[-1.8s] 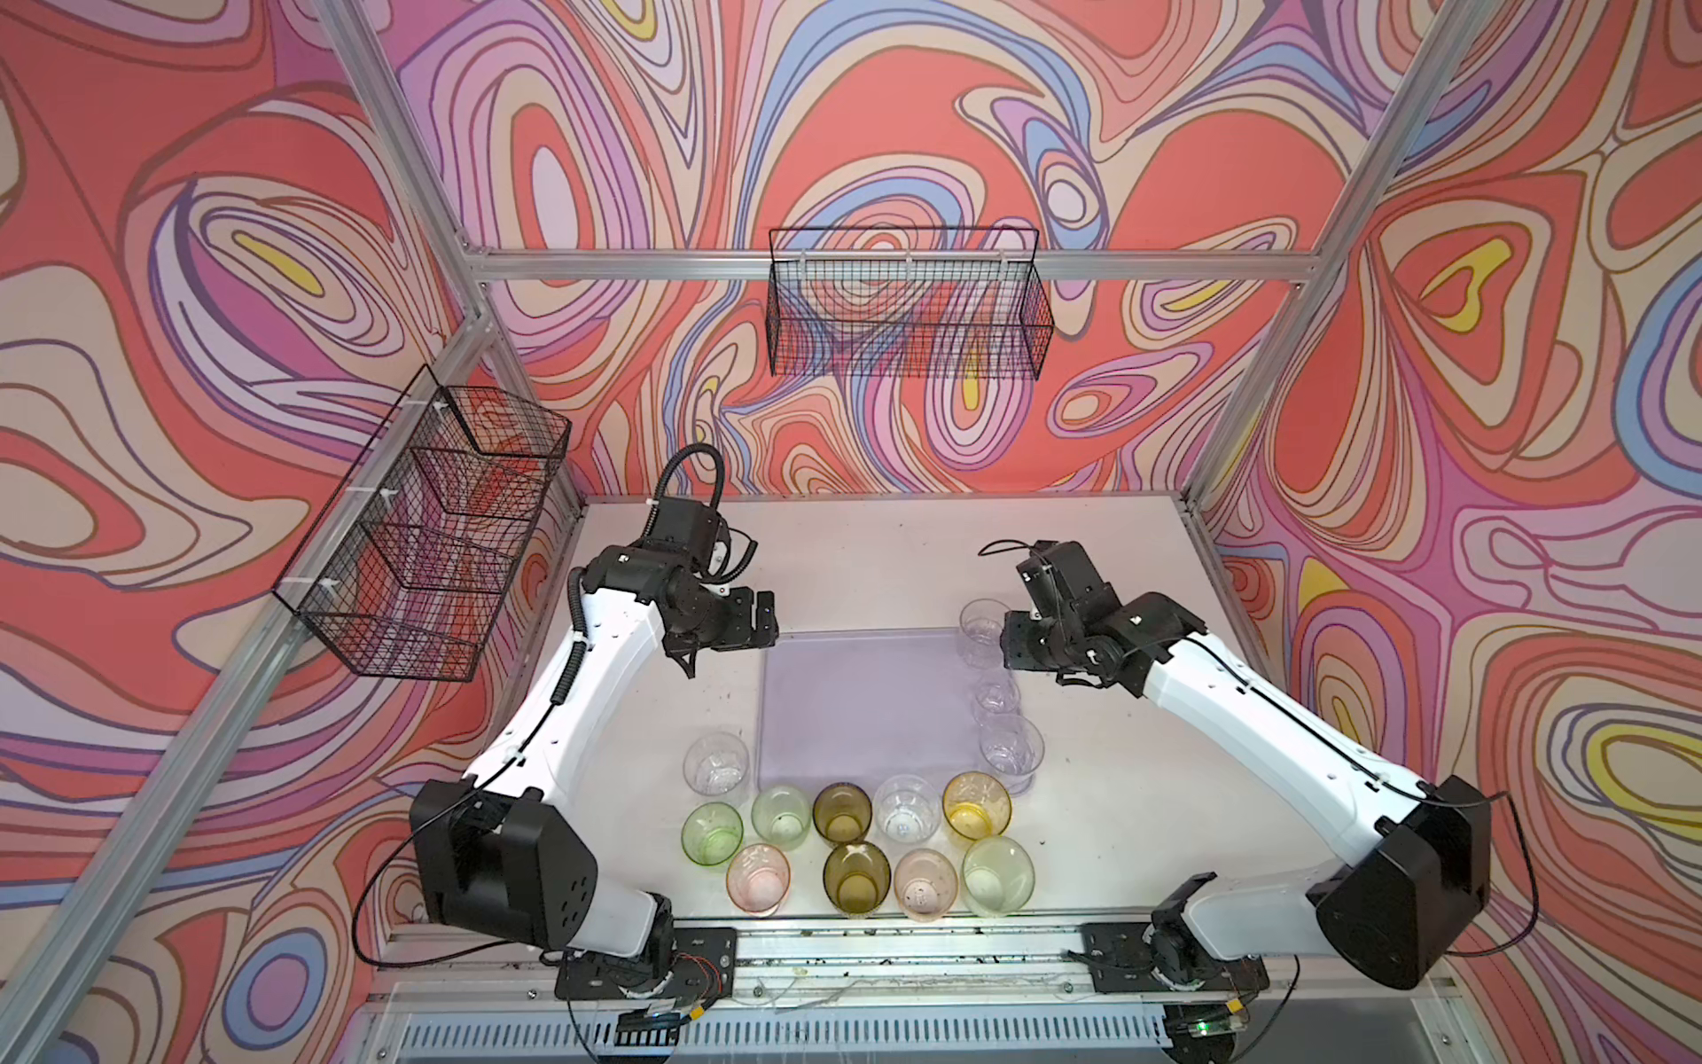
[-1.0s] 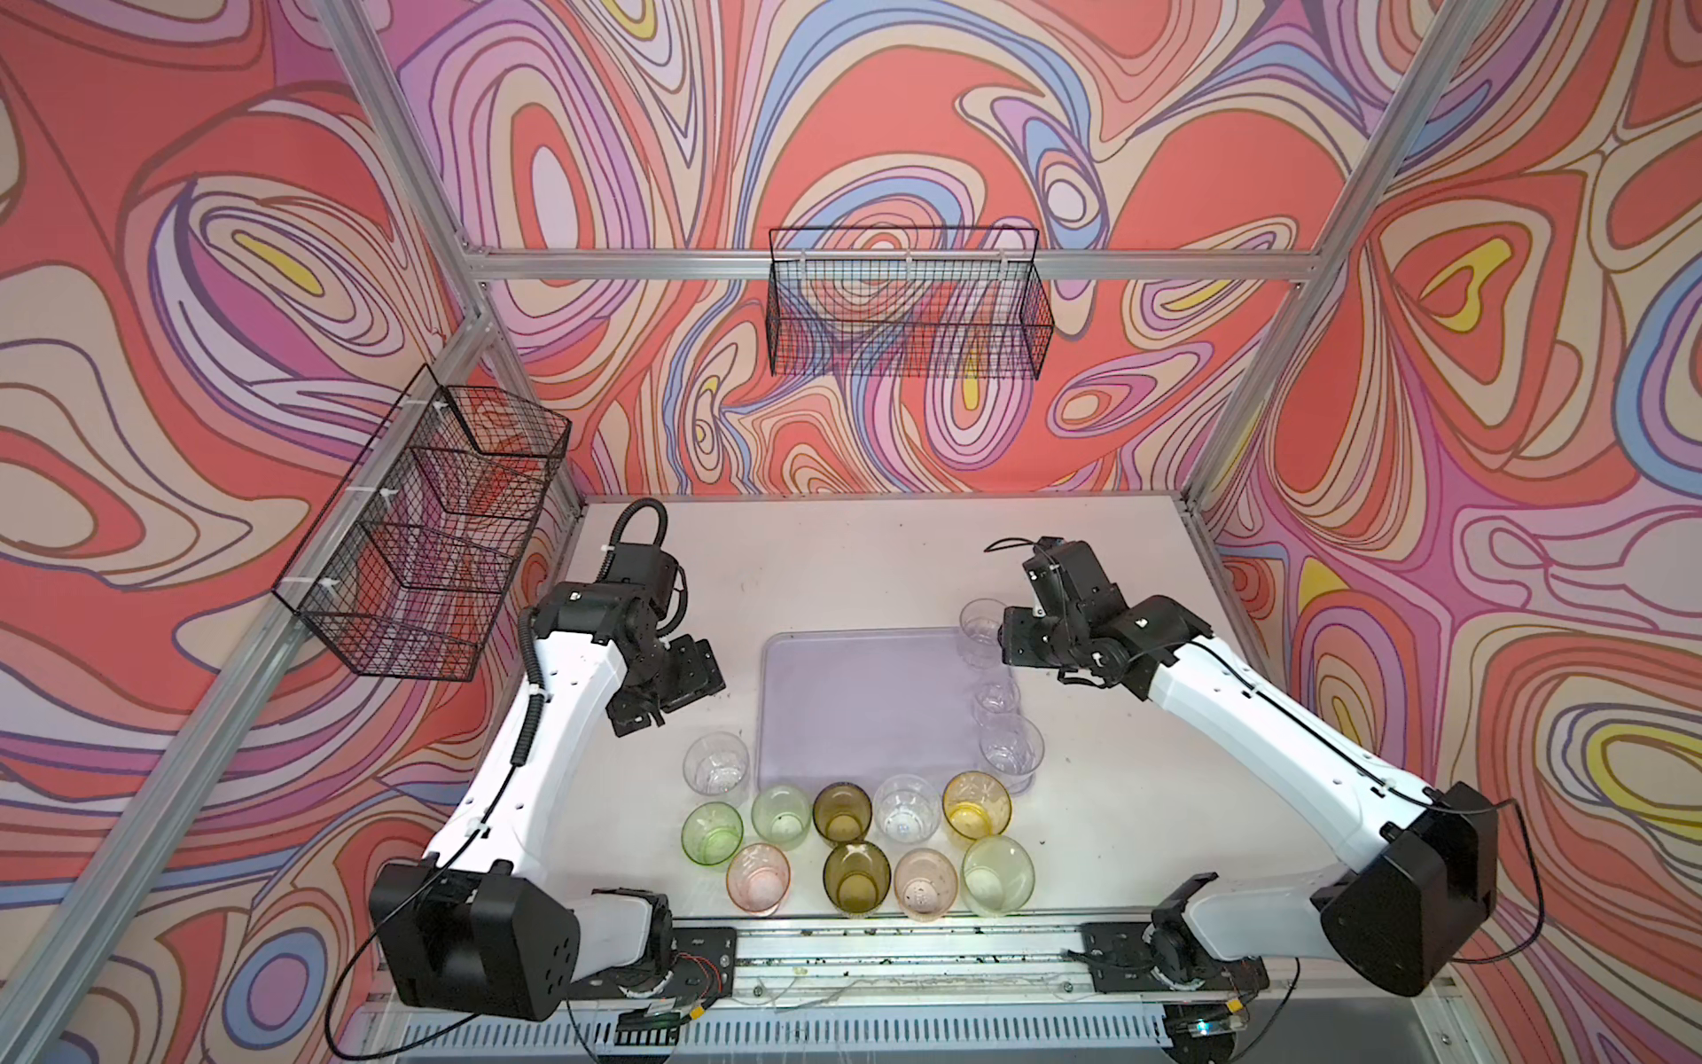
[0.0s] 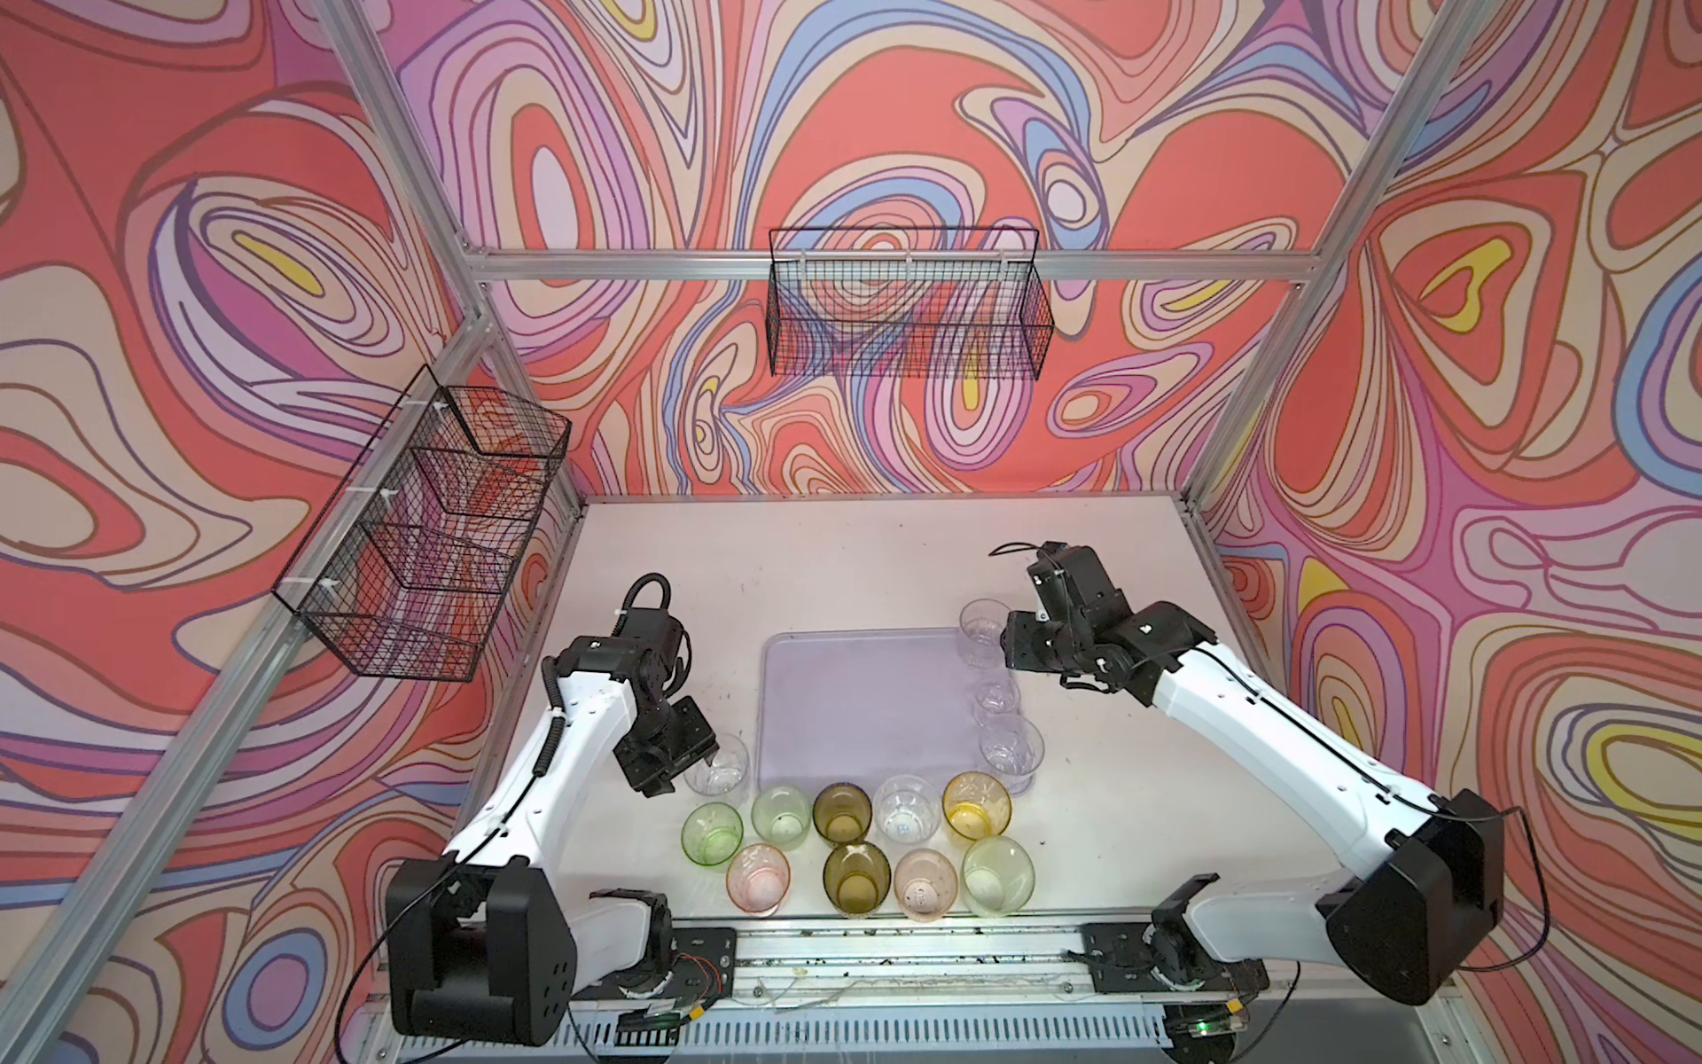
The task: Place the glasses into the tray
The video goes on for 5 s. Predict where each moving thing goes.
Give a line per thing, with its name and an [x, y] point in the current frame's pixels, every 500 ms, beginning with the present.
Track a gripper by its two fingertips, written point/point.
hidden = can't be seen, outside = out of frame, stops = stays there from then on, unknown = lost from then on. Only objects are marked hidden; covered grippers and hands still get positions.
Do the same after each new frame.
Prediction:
clear glass: [715, 763] [715, 763] [718, 763] [718, 763] [714, 753] [715, 714] [728, 677] [767, 653] [821, 633] [868, 624] [900, 630]
robot's left gripper: [674, 787]/[707, 763] [683, 789]/[706, 772] [688, 786]/[701, 776] [689, 784]/[694, 780] [684, 774]/[686, 773] [679, 723]/[681, 722] [691, 682]/[693, 682] [734, 651]/[736, 651] [792, 623]/[794, 623] [838, 616]/[840, 616] [874, 624]/[875, 625]

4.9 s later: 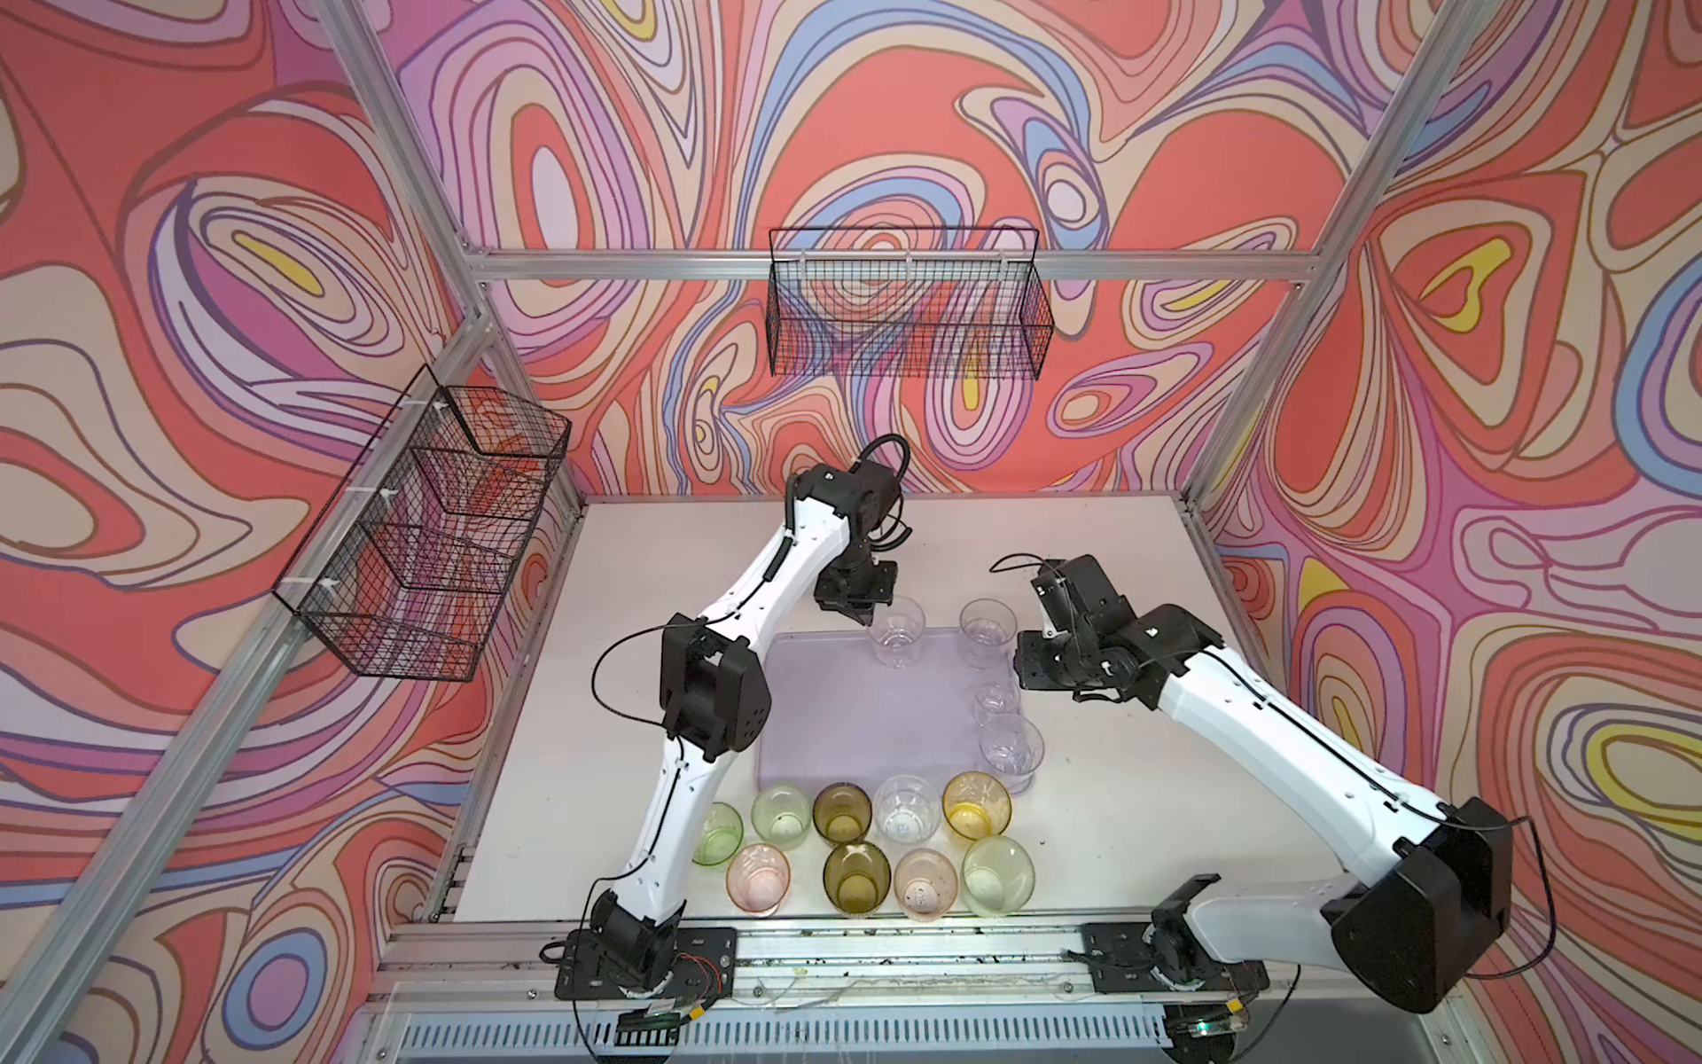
robot's left gripper: [868, 622]/[870, 622] [887, 620]/[889, 620] [894, 624]/[896, 624] [896, 628]/[898, 628] [898, 629]/[900, 629] [902, 626]/[907, 626] [902, 625]/[914, 624] [895, 614]/[916, 613] [858, 579]/[885, 581] [798, 582]/[827, 584] [778, 584]/[820, 591]
robot's right gripper: [1016, 663]/[1043, 664] [1018, 664]/[1045, 664] [1019, 663]/[1046, 664] [1022, 668]/[1048, 668] [1024, 669]/[1051, 669] [1025, 670]/[1052, 671] [1025, 670]/[1052, 671] [1017, 669]/[1045, 668] [995, 697]/[1022, 691] [967, 761]/[992, 747] [952, 812]/[975, 795]

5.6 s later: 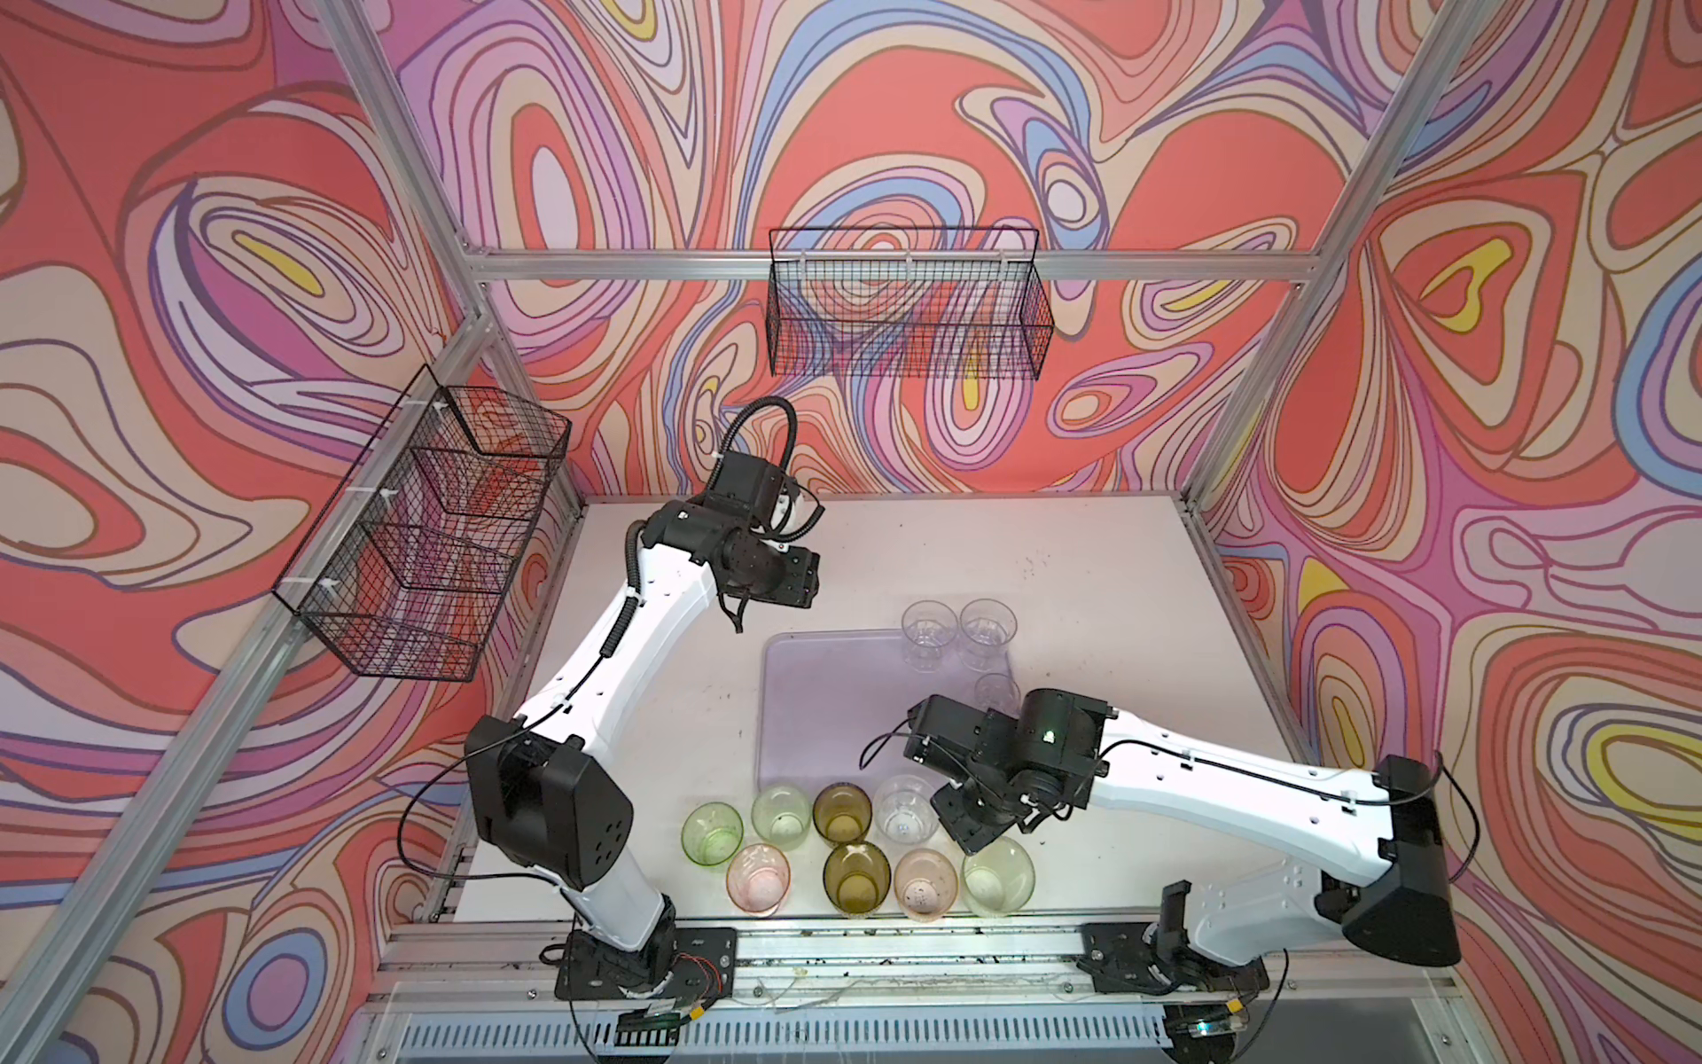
tall pale green glass: [997, 872] [997, 872] hidden hidden hidden hidden hidden hidden hidden hidden [1064, 728]
robot's right gripper: [952, 827]/[974, 811] [951, 868]/[978, 851] [971, 904]/[994, 890] [975, 908]/[993, 896] [976, 913]/[989, 904] [977, 911]/[984, 906] [984, 909]/[985, 909] [1009, 903]/[1009, 903] [1049, 888]/[1049, 888] [1063, 806]/[1063, 806] [1031, 729]/[1031, 729]

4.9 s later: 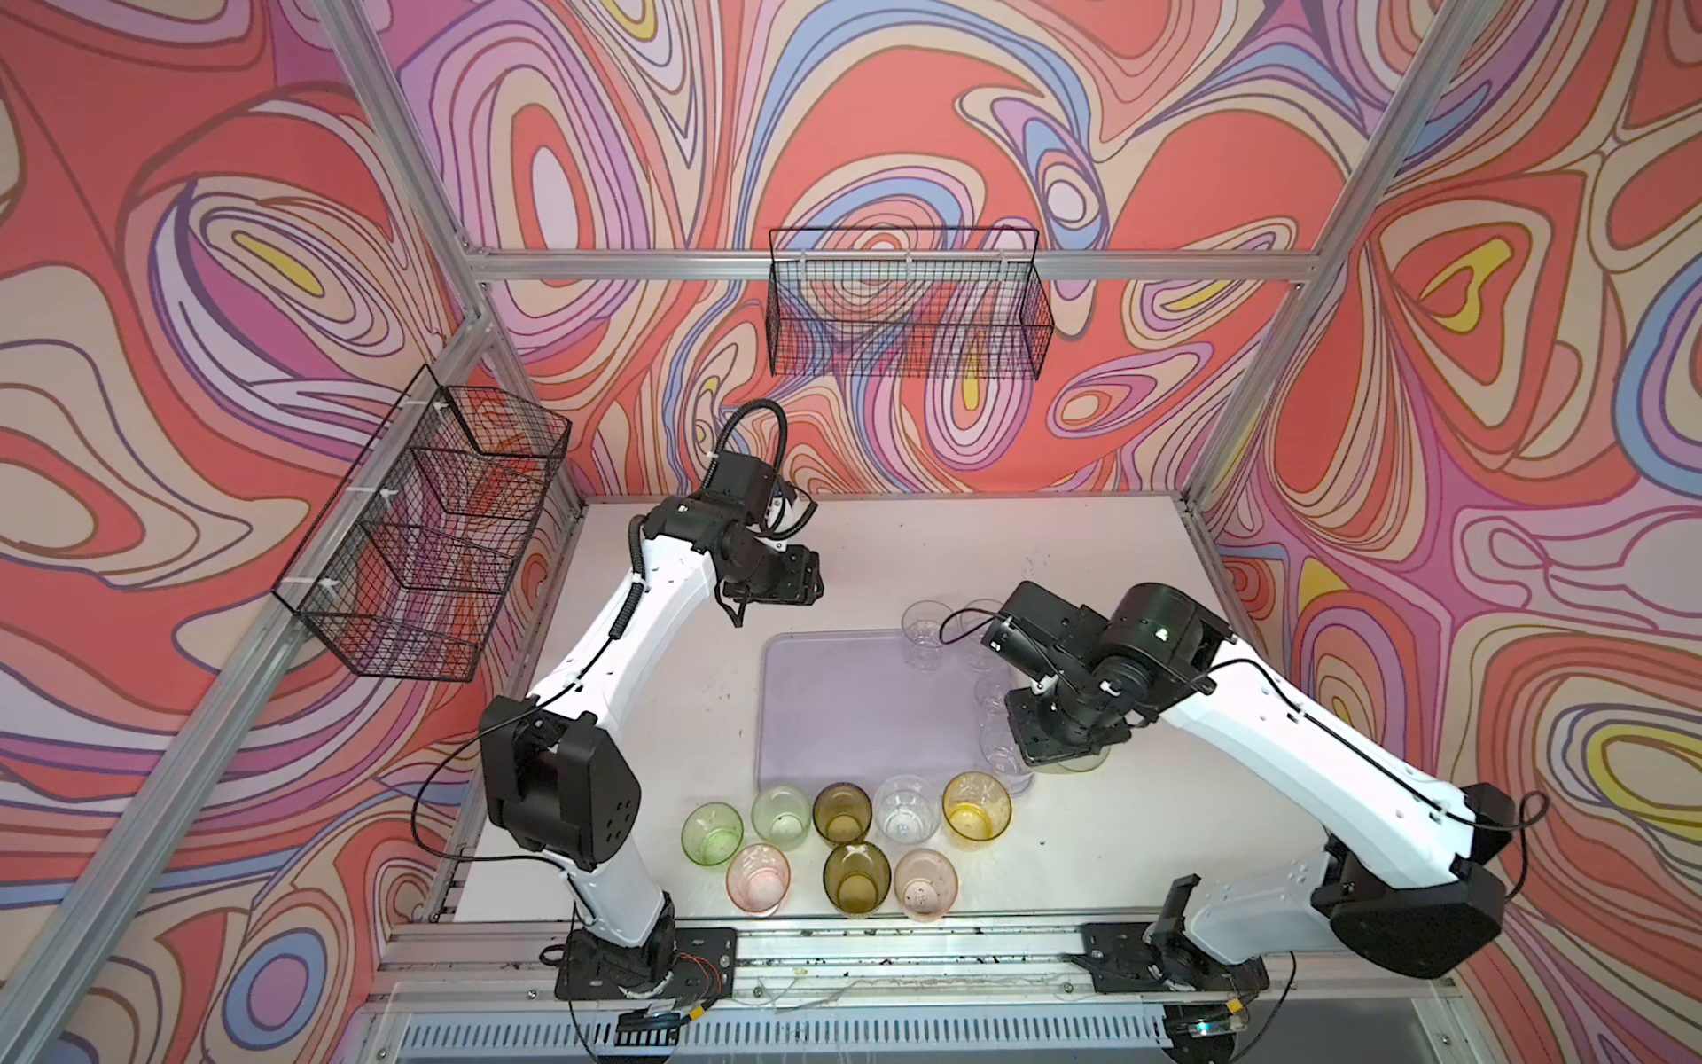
tall pale green glass: [1069, 739] [1038, 692] [1001, 672] [965, 670] [954, 675] [950, 678] [947, 680] [947, 681] [947, 681] [947, 681] hidden
robot's right gripper: [1039, 744]/[1039, 744] [1016, 695]/[1016, 695] [974, 674]/[974, 674] [945, 674]/[945, 674] [935, 679]/[935, 679] [931, 682]/[931, 682] [930, 685]/[930, 685] [928, 686]/[928, 686] [919, 687]/[929, 681] [923, 680]/[939, 671] [932, 725]/[950, 712]

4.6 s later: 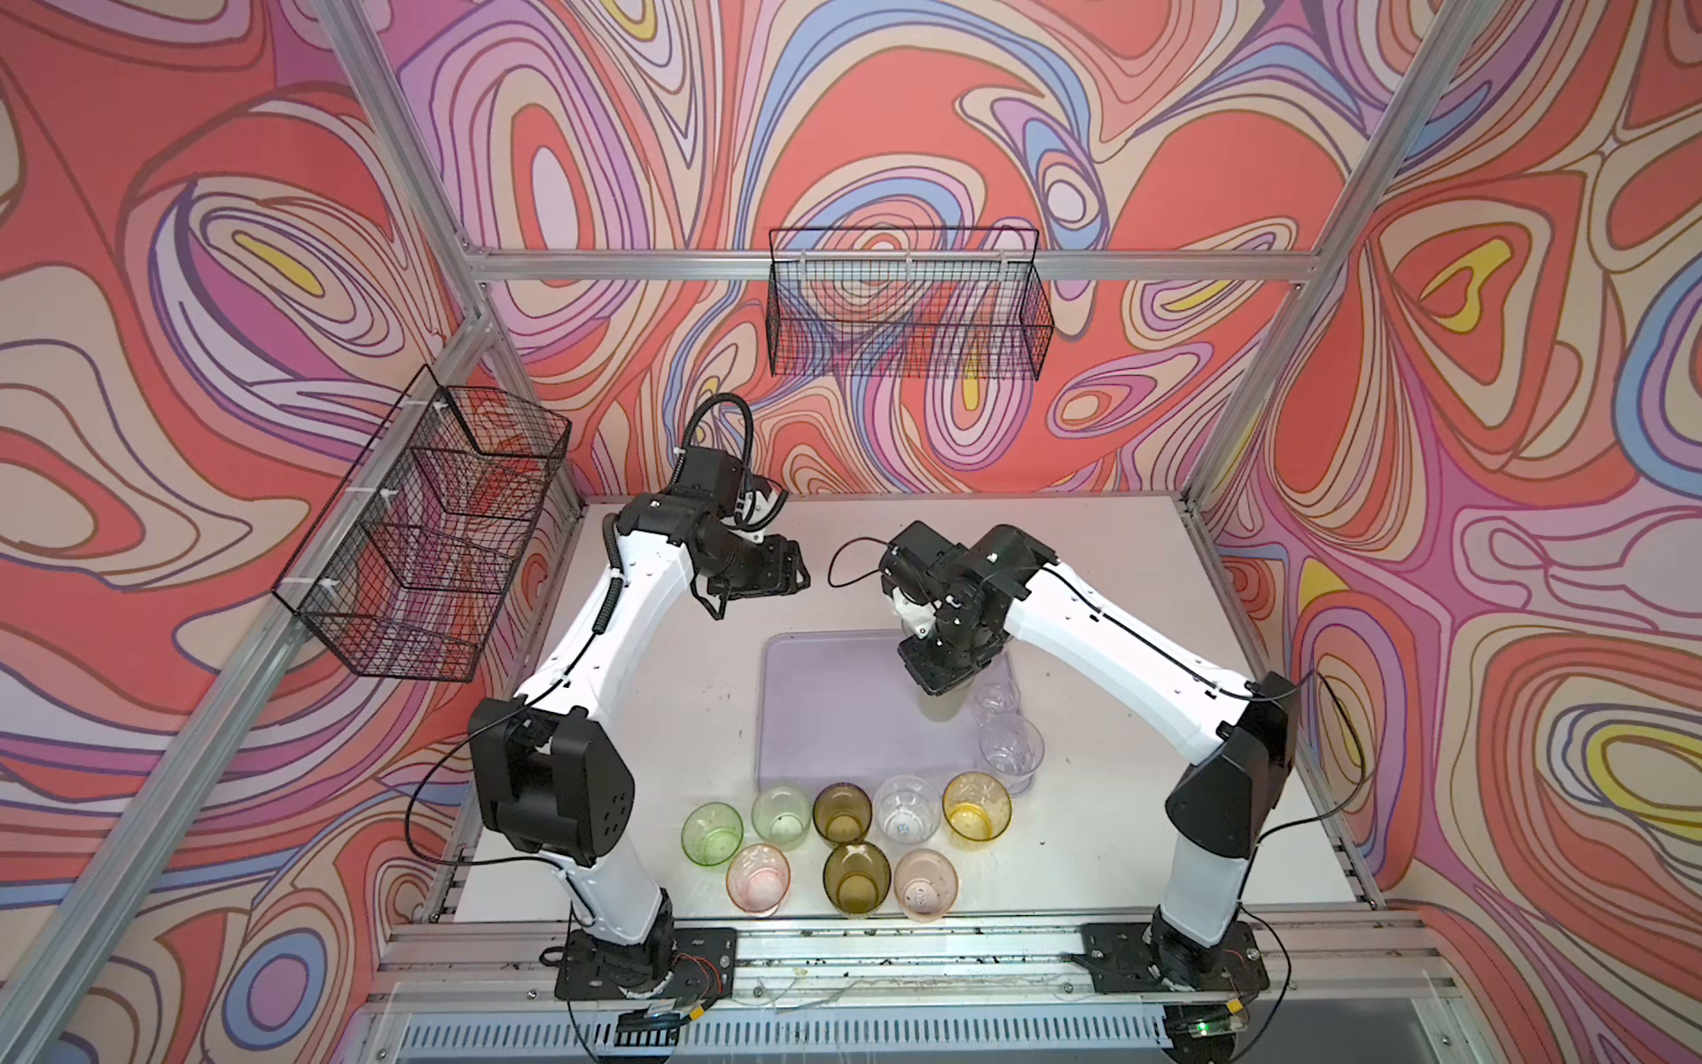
robot's right gripper: [925, 686]/[941, 676] [935, 738]/[953, 724] [950, 793]/[968, 778] [954, 827]/[970, 814] [954, 835]/[968, 824] [955, 841]/[966, 831] [958, 843]/[966, 836] [961, 843]/[965, 840] [967, 843]/[967, 843] [969, 838]/[969, 838] [973, 824]/[973, 824]

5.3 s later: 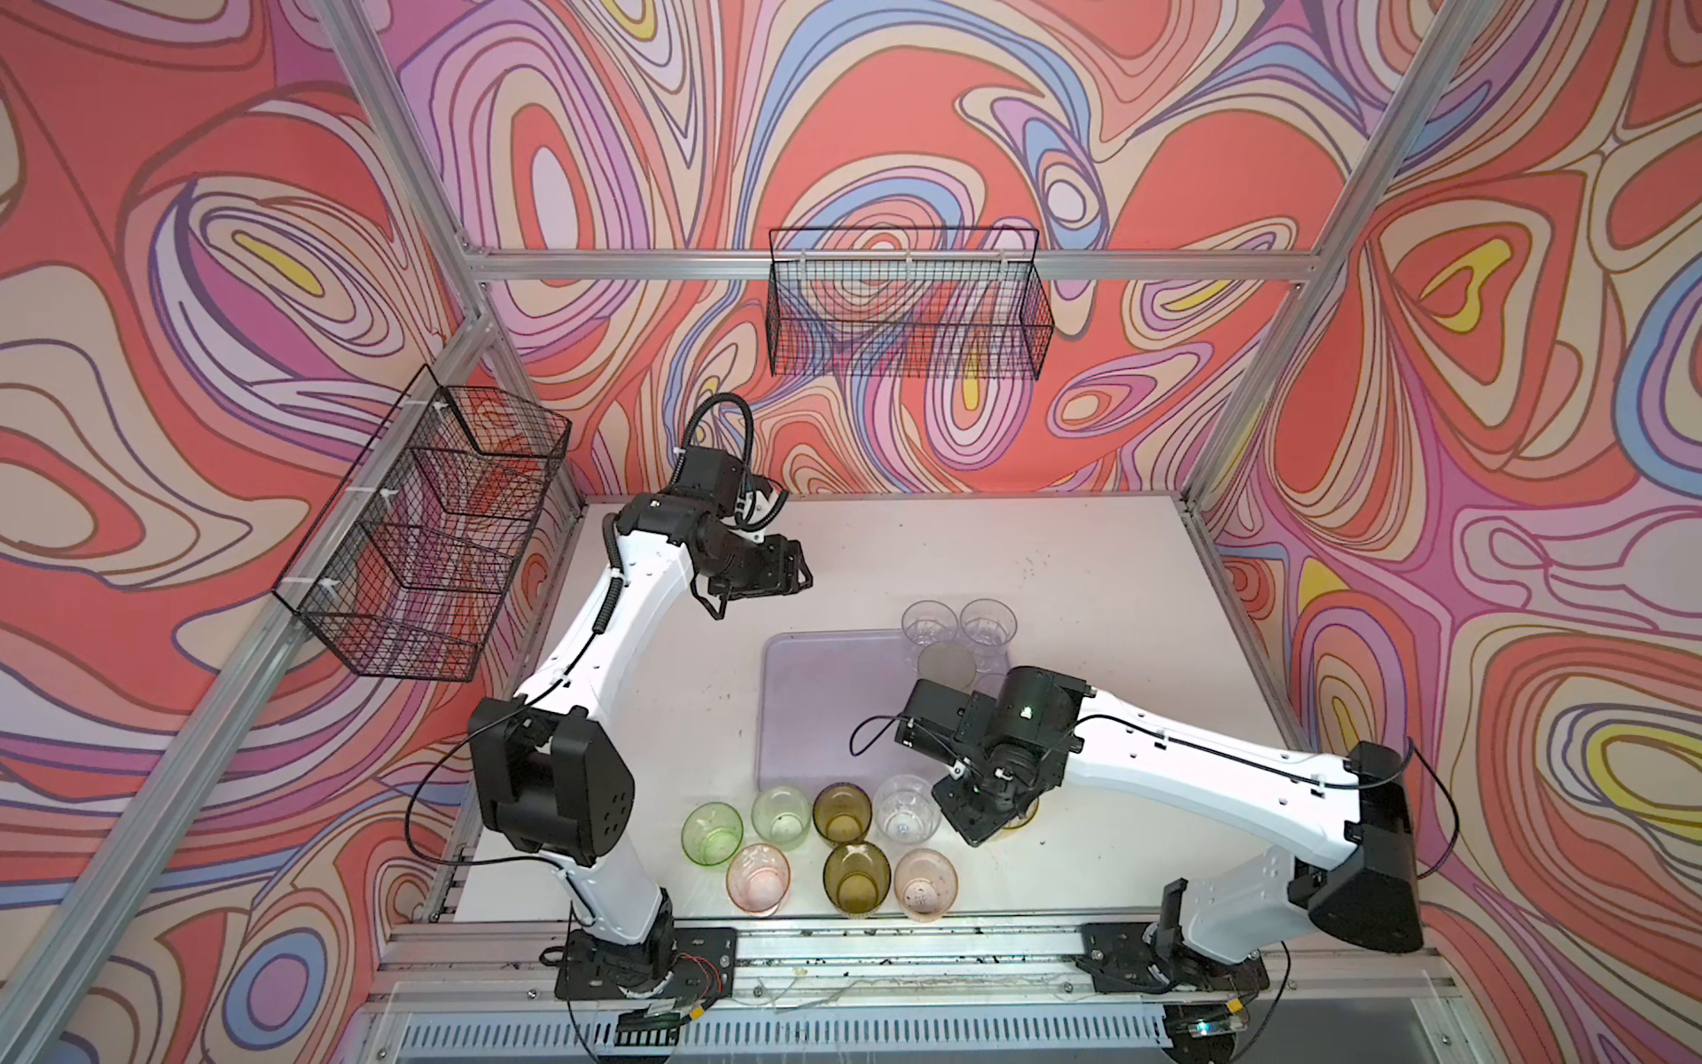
yellow glass: [1003, 798] [997, 779] [992, 760] [981, 739] [969, 726] [961, 729] [957, 735] [955, 742] stops
robot's right gripper: [974, 816]/[974, 816] [963, 796]/[963, 796] [956, 777]/[956, 777] [947, 747]/[947, 747] [940, 737]/[940, 737] [931, 744]/[931, 744] [927, 751]/[927, 751] stops

